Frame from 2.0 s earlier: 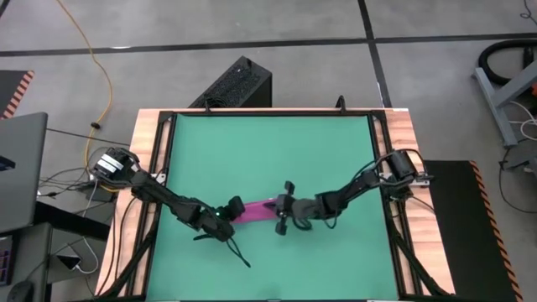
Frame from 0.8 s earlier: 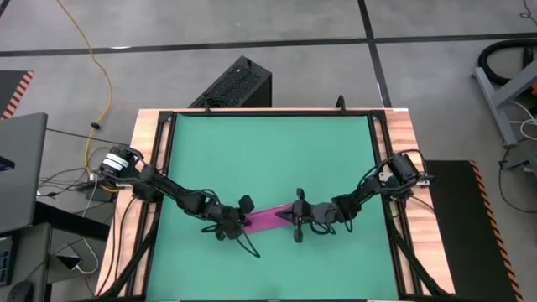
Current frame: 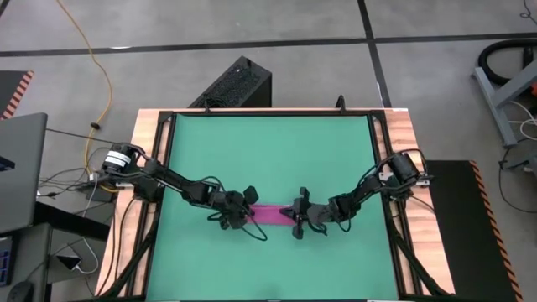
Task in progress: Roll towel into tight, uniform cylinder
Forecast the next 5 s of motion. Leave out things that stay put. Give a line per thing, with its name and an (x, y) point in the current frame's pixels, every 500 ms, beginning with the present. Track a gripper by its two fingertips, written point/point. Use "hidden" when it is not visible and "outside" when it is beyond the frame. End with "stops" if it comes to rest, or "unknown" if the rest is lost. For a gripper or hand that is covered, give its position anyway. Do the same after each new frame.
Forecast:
robot's left gripper: (253, 214)/(253, 214) (257, 212)/(257, 212) (255, 205)/(255, 205) (262, 209)/(262, 209) (259, 210)/(259, 210) (259, 211)/(259, 211) (258, 217)/(258, 217) (255, 212)/(255, 212) (245, 208)/(245, 208) (216, 209)/(216, 209) (186, 183)/(186, 183)
robot's right gripper: (280, 213)/(280, 212) (281, 210)/(281, 210) (281, 211)/(282, 210) (281, 212)/(282, 211) (278, 207)/(278, 206) (283, 218)/(283, 218) (285, 216)/(285, 215) (285, 217)/(285, 216) (281, 212)/(281, 211) (309, 195)/(309, 194) (343, 168)/(343, 167)

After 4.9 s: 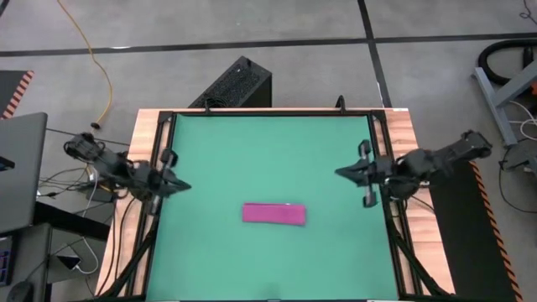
robot's left gripper: (191, 187)/(191, 187) (189, 176)/(189, 176) (205, 193)/(205, 193) (201, 209)/(201, 209) (201, 212)/(201, 212) (192, 226)/(192, 226) (196, 221)/(196, 221) stops
robot's right gripper: (337, 173)/(337, 171) (354, 161)/(354, 160) (341, 176)/(341, 175) (340, 186)/(340, 185) stops

